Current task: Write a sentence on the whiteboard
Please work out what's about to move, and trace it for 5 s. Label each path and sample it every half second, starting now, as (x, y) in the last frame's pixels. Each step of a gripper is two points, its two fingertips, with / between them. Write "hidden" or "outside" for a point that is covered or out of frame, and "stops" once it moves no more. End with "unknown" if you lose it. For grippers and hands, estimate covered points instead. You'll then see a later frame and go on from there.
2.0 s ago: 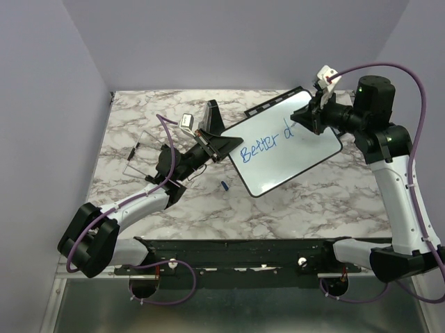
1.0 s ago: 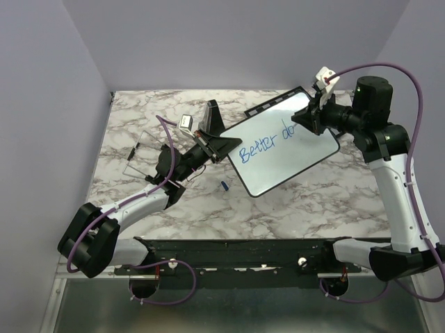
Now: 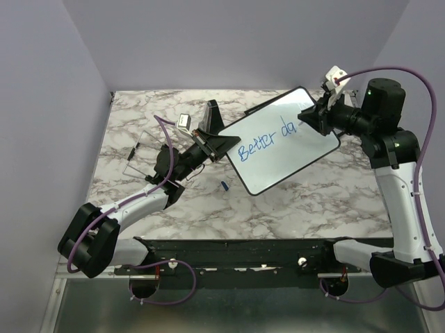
blue marker: (313, 114) (309, 111) (310, 113) (311, 109) (313, 106) (315, 106) (318, 106) (316, 104) (315, 105) (316, 109) (316, 113)
robot's right gripper: (300, 114)/(301, 112) (296, 110)/(297, 109) (298, 117)/(299, 115) (299, 105)/(300, 103) (300, 114)/(301, 112) (296, 128)/(298, 126) (304, 106)/(306, 104) (304, 101)/(306, 100) (301, 103)/(302, 102) (304, 107)/(305, 106) (305, 112)/(307, 110)

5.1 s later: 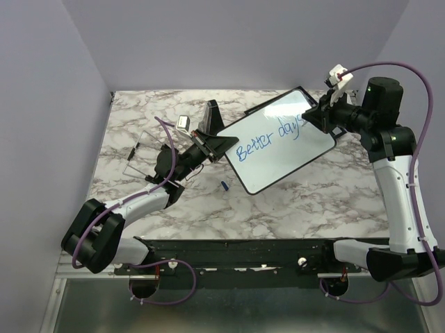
blue marker: (316, 114) (308, 120) (300, 127) (301, 133) (302, 137) (302, 139) (301, 141) (300, 142) (300, 142) (297, 146) (296, 147)
robot's right gripper: (304, 114)/(306, 112) (299, 101)/(300, 99) (285, 127)/(286, 125) (285, 135)/(285, 133) (285, 138)/(286, 136) (285, 141)/(285, 139) (284, 143)/(284, 141) (283, 145)/(284, 142) (283, 145)/(283, 142) (281, 148)/(281, 145) (275, 157)/(275, 154)

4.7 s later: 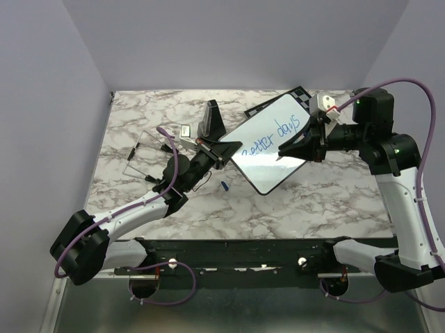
blue marker: (296, 147) (296, 146) (293, 147) (289, 148) (289, 148) (287, 150) (286, 152) (288, 157) (288, 154) (286, 145) (293, 155)
robot's right gripper: (278, 151)/(278, 148) (275, 158)/(275, 155) (273, 157)/(273, 154) (272, 152)/(272, 150) (272, 152)/(273, 149) (268, 156)/(269, 154) (268, 155)/(268, 153) (272, 161)/(273, 159) (270, 156)/(270, 154) (271, 147)/(271, 145) (277, 158)/(278, 155)

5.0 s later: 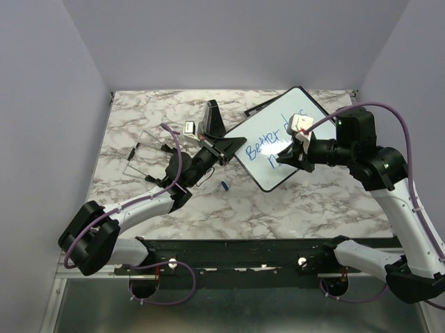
blue marker: (293, 155) (291, 153) (290, 150) (292, 146) (290, 143) (295, 142) (296, 140) (295, 137) (293, 139) (294, 146) (297, 142)
robot's right gripper: (277, 158)/(278, 155) (276, 149)/(276, 146) (274, 152)/(275, 150) (277, 146)/(278, 144) (274, 147)/(274, 145) (282, 149)/(283, 147) (280, 143)/(281, 140) (282, 140)/(283, 137) (277, 137)/(279, 135) (280, 148)/(281, 146) (286, 139)/(287, 137)

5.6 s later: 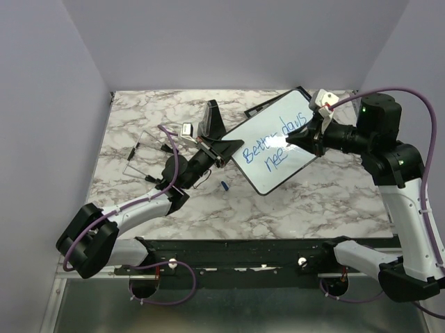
robot's right gripper: (287, 137)/(288, 134) (288, 137)/(289, 135) (288, 136)/(290, 134) (285, 139)/(286, 137) (281, 142)/(282, 140) (283, 147)/(284, 145) (288, 147)/(289, 145) (289, 141)/(290, 139) stops

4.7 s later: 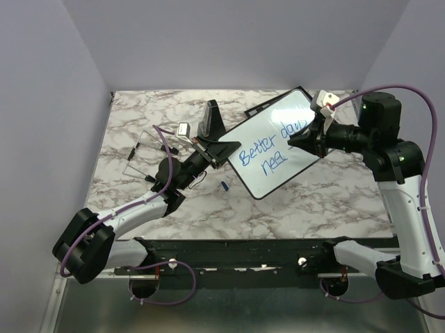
whiteboard: (278, 144) (279, 144) (279, 145) (279, 145) (279, 145) (272, 143) (257, 139) (232, 136) (193, 131) (172, 121) (159, 127)
blue marker: (304, 138) (302, 138) (300, 137) (301, 138) (301, 138) (307, 132) (317, 122) (319, 120) (304, 137) (297, 149) (297, 149)
robot's left gripper: (240, 142)/(240, 142) (240, 142)/(240, 142) (241, 142)/(241, 142) (241, 143)/(241, 143) (240, 142)/(240, 142) (240, 142)/(240, 142) (238, 142)/(238, 142) (209, 144)/(209, 144) (178, 137)/(178, 137) (152, 127)/(152, 127) (136, 137)/(136, 137)
robot's right gripper: (289, 139)/(290, 137) (288, 139)/(288, 137) (285, 137)/(286, 135) (287, 144)/(288, 142) (287, 144)/(288, 142) (290, 133)/(291, 131) (297, 123)/(298, 120) (305, 118)/(306, 116) (287, 143)/(288, 141) (283, 151)/(284, 150) (282, 153)/(283, 151)

